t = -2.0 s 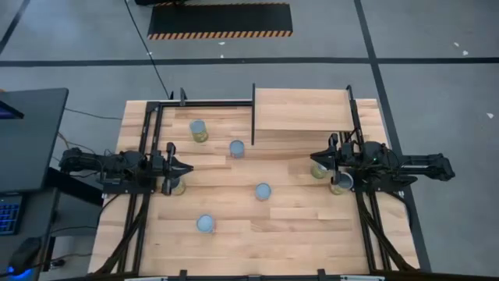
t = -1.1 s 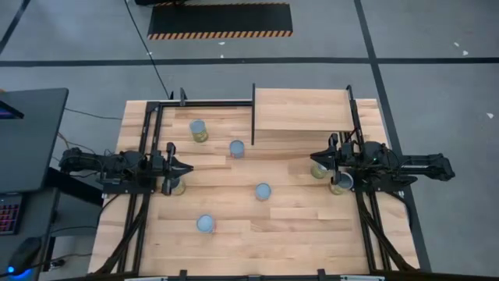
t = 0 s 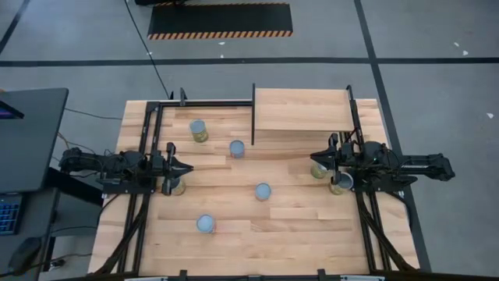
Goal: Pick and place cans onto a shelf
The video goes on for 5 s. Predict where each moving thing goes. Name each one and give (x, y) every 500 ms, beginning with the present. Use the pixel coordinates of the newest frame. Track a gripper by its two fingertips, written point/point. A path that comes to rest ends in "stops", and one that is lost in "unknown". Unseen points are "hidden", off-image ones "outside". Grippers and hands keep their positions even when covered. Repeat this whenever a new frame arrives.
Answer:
robot's right gripper: (310, 156)/(310, 153) (315, 147)/(315, 146) (302, 163)/(302, 160) (304, 175)/(303, 161) (329, 176)/(330, 155) (326, 175)/(327, 155) (322, 173)/(322, 155) (322, 175)/(323, 158) (314, 163)/(332, 160) (309, 159)/(326, 162) (304, 161)/(318, 161)

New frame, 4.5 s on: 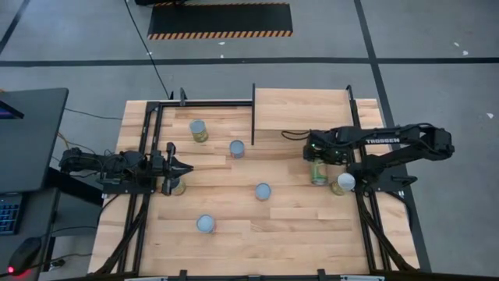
green-labelled can: (319, 171) (316, 172) (299, 141) (311, 93) (317, 91) (316, 93) (316, 94) (316, 96) (316, 98) (327, 98) (332, 98)
robot's left gripper: (193, 167)/(193, 169) (193, 167)/(193, 169) (193, 167)/(193, 169) (193, 167)/(193, 169) (193, 167)/(193, 169) (193, 167)/(193, 169) (193, 163)/(193, 165) (186, 155)/(186, 157) (169, 136)/(168, 137) (167, 129)/(166, 130) (191, 130)/(191, 132)
robot's right gripper: (309, 159)/(326, 162) (304, 161)/(318, 161) (283, 121)/(294, 113) (306, 80)/(321, 73) (311, 83)/(326, 79) (309, 88)/(325, 82) (313, 91)/(331, 84) (313, 88)/(323, 84) (316, 89)/(317, 88) (333, 88)/(334, 88) (333, 88)/(333, 88)

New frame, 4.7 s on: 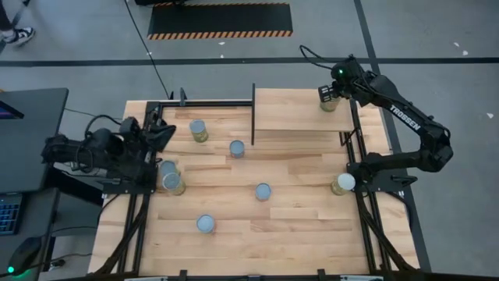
robot's left gripper: (178, 128)/(177, 130) (193, 131)/(193, 133) (193, 135)/(193, 137) (195, 138)/(194, 140) (195, 139)/(194, 141) (201, 167)/(200, 169) (169, 192)/(175, 197) (159, 188)/(179, 190) (165, 183)/(184, 183) (186, 187)/(201, 188) (226, 176)/(238, 185)
robot's right gripper: (336, 85)/(336, 85) (332, 92)/(333, 92) (338, 87)/(338, 87) (334, 100)/(335, 100) (341, 93)/(341, 93) (313, 97)/(313, 97) (288, 114)/(291, 111) (284, 128)/(292, 116) (283, 126)/(293, 114) (284, 123)/(293, 110) (295, 149)/(299, 130)

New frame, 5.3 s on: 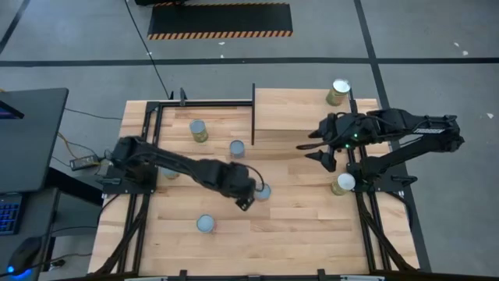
robot's left gripper: (232, 187)/(245, 198) (245, 203)/(259, 213) (255, 199)/(267, 212) (252, 193)/(265, 207) (254, 192)/(266, 206) (254, 188)/(266, 203) (209, 165)/(223, 180) (196, 135)/(207, 153) (188, 127)/(200, 145) (189, 132)/(200, 150) (189, 131)/(200, 150)
robot's right gripper: (305, 156)/(309, 137) (306, 162)/(307, 142) (303, 182)/(303, 160) (295, 200)/(292, 177) (294, 210)/(289, 187) (284, 216)/(280, 192) (268, 215)/(266, 193) (254, 207)/(264, 189) (249, 209)/(264, 193) (253, 211)/(267, 194) (254, 211)/(266, 193)

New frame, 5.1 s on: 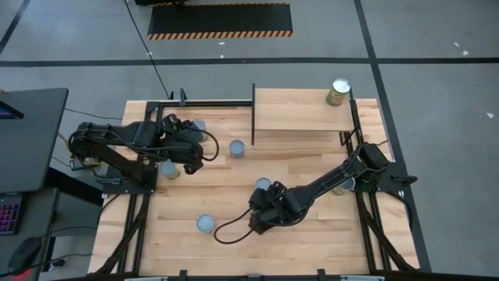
robot's left gripper: (189, 131)/(200, 149) (189, 131)/(200, 149) (190, 131)/(200, 149) (217, 136)/(227, 155) (240, 130)/(249, 148) (240, 128)/(250, 145) (239, 128)/(248, 147) (239, 128)/(248, 147) (239, 128)/(248, 147) (236, 125)/(244, 146) (231, 121)/(239, 143)
robot's right gripper: (251, 214)/(263, 196) (249, 207)/(257, 193) (265, 180)/(271, 164) (311, 135)/(312, 117) (331, 125)/(333, 108) (332, 120)/(335, 105) (333, 120)/(340, 102) (333, 114)/(340, 96) (342, 117)/(358, 110) (334, 115)/(352, 113) (333, 113)/(351, 109)

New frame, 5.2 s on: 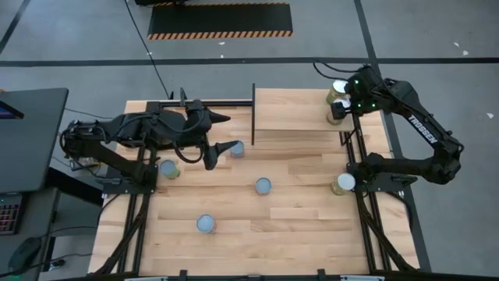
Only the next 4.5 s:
yellow-green can: (343, 184) (343, 184) (343, 184) (342, 184) (340, 184) (335, 184) (328, 185) (320, 185) stops
robot's left gripper: (230, 119)/(238, 141) (230, 117)/(238, 139) (229, 123)/(235, 145) (229, 129)/(235, 150) (229, 134)/(234, 156) (226, 137)/(231, 159) (223, 143)/(225, 166) stops
robot's right gripper: (333, 112)/(351, 109) (333, 131)/(349, 126) (332, 176)/(344, 164) (337, 188)/(350, 175) (334, 187)/(348, 174) (309, 187)/(323, 177) (310, 180)/(324, 168) (307, 181)/(321, 170) (305, 177)/(321, 167) (310, 186)/(326, 175)

